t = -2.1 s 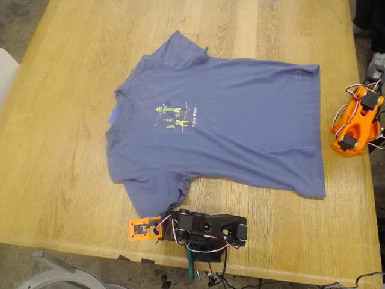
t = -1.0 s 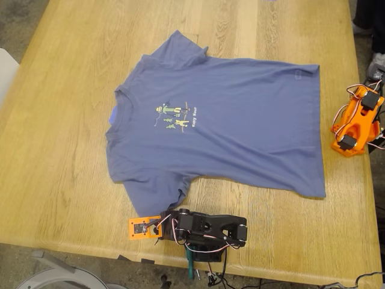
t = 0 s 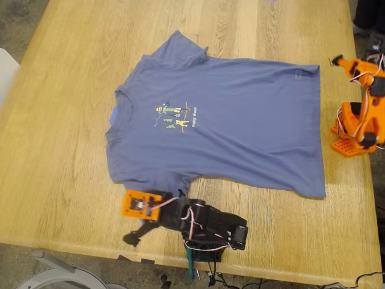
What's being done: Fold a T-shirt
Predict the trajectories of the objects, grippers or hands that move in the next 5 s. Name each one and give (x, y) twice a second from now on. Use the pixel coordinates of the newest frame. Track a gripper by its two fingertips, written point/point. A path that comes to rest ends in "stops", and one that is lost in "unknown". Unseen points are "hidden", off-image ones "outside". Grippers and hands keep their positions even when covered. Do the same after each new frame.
left gripper: (128, 240)/(134, 206) (116, 196)/(129, 168) (108, 159)/(126, 138) (113, 155)/(131, 140) (112, 156)/(130, 144) (105, 155)/(124, 142) (106, 158)/(124, 147) (107, 157)/(123, 148) (111, 154)/(122, 149) (120, 153)/(124, 150) (125, 153)/(128, 151)
right gripper: (334, 60)/(339, 64) (303, 80)/(309, 72) (275, 102)/(280, 85) (265, 123)/(265, 104) (261, 127)/(261, 108) (256, 130)/(255, 111) (253, 129)/(253, 111) (250, 127)/(252, 109) (248, 125)/(251, 108) (248, 126)/(251, 111) (244, 135)/(249, 120)

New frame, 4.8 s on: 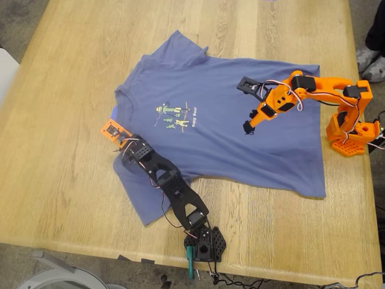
blue T-shirt: (211, 123) (211, 123) (212, 123) (212, 123) (213, 123) (215, 122) (216, 122) (221, 120) (227, 116) (236, 111) (240, 111)
left gripper: (124, 153)/(126, 151) (128, 153)/(130, 151) (130, 154)/(132, 152) (131, 155)/(133, 152) (133, 154)/(136, 151) (140, 149)/(143, 147) (148, 144)/(151, 142) (171, 134)/(174, 132) (198, 130)/(202, 129) (238, 129)/(242, 129) (276, 137)/(280, 138)
right gripper: (247, 129)/(251, 116) (240, 142)/(245, 128) (232, 145)/(237, 131) (231, 148)/(237, 134) (226, 150)/(232, 138) (224, 147)/(228, 139) (223, 143)/(226, 140) (221, 137)/(224, 135) (221, 123)/(224, 122) (227, 105)/(229, 104) (229, 101)/(232, 99)

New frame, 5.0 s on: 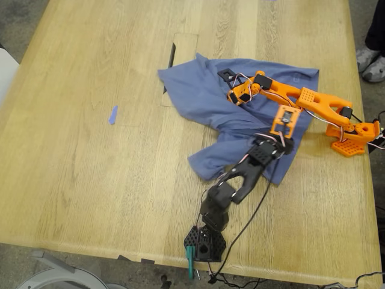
blue T-shirt: (240, 111) (243, 111) (244, 107) (243, 107) (242, 108) (242, 108) (241, 107) (239, 102) (235, 97) (230, 92) (228, 87)
left gripper: (276, 137)/(280, 138) (286, 142)/(289, 144) (279, 146)/(304, 156) (275, 145)/(299, 155) (271, 145)/(294, 154) (269, 139)/(288, 149) (260, 130)/(276, 138) (258, 125)/(265, 127) (246, 112)/(251, 114) (234, 100)/(238, 100) (222, 88)/(226, 89)
right gripper: (229, 101)/(232, 99) (230, 100)/(233, 99) (230, 100)/(233, 99) (231, 100)/(233, 98) (231, 99)/(233, 98) (232, 99)/(234, 98) (233, 98)/(235, 97) (236, 87)/(239, 86) (239, 77)/(241, 76) (242, 68)/(243, 66) (247, 56)/(248, 54)

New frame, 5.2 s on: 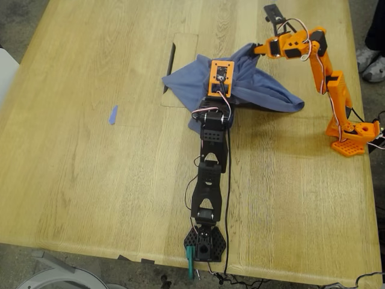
blue T-shirt: (228, 85) (229, 87) (233, 81) (240, 72) (253, 65) (268, 60) (287, 59) (328, 75) (339, 78) (317, 88) (288, 100)
left gripper: (218, 84)/(222, 84) (217, 77)/(221, 78) (216, 73)/(219, 73) (211, 66)/(215, 66) (220, 64)/(225, 64) (234, 63)/(239, 64) (258, 68)/(263, 71) (320, 104)/(325, 108) (327, 112)/(331, 116) (297, 113)/(301, 116) (261, 114)/(265, 116)
right gripper: (250, 51)/(251, 48) (253, 39)/(253, 36) (256, 24)/(257, 20) (265, 10)/(268, 7) outside outside outside outside outside outside outside

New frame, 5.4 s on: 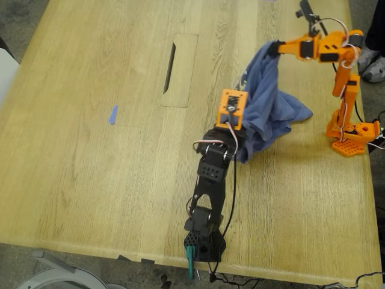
blue T-shirt: (265, 110) (254, 111) (245, 110) (237, 110) (229, 112) (222, 111) (225, 109) (233, 109) (242, 111) (247, 115) (248, 123)
left gripper: (233, 115)/(236, 116) (214, 119)/(218, 120) (202, 117)/(205, 117) (186, 119)/(189, 118) (168, 120)/(172, 119) (160, 118)/(164, 117) (166, 117)/(170, 116) (180, 116)/(184, 116) (203, 120)/(207, 120) (225, 131)/(228, 131) (240, 143)/(244, 144)
right gripper: (269, 51)/(270, 47) (234, 50)/(235, 46) (214, 53)/(216, 50) (209, 54)/(210, 50) (204, 59)/(206, 55) (205, 56)/(207, 53) (214, 52)/(215, 49) (226, 49)/(226, 46) (242, 58)/(241, 55) (263, 70)/(262, 67) (280, 88)/(278, 85)

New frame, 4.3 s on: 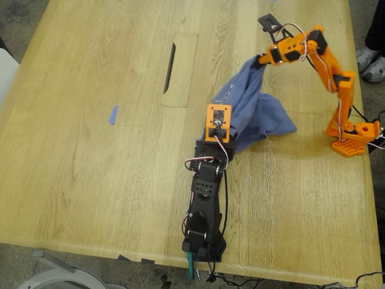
blue T-shirt: (247, 113) (248, 119) (248, 131) (253, 135) (253, 141) (253, 144) stops
left gripper: (218, 126)/(221, 127) (235, 137)/(238, 138) (249, 152)/(253, 154) (263, 169)/(267, 172) (269, 177)/(274, 181) (243, 178)/(268, 189) (233, 175)/(262, 181) (224, 169)/(256, 170) (221, 154)/(244, 151) (211, 157)/(228, 153) (202, 161)/(207, 161)
right gripper: (254, 64)/(253, 61) (276, 80)/(274, 77) (286, 99)/(285, 96) (296, 110)/(295, 107) (299, 122)/(298, 117) (301, 123)/(309, 111) (294, 118)/(301, 108) (285, 115)/(290, 106) (268, 116)/(269, 110) (266, 119)/(267, 115) (276, 108)/(276, 105)

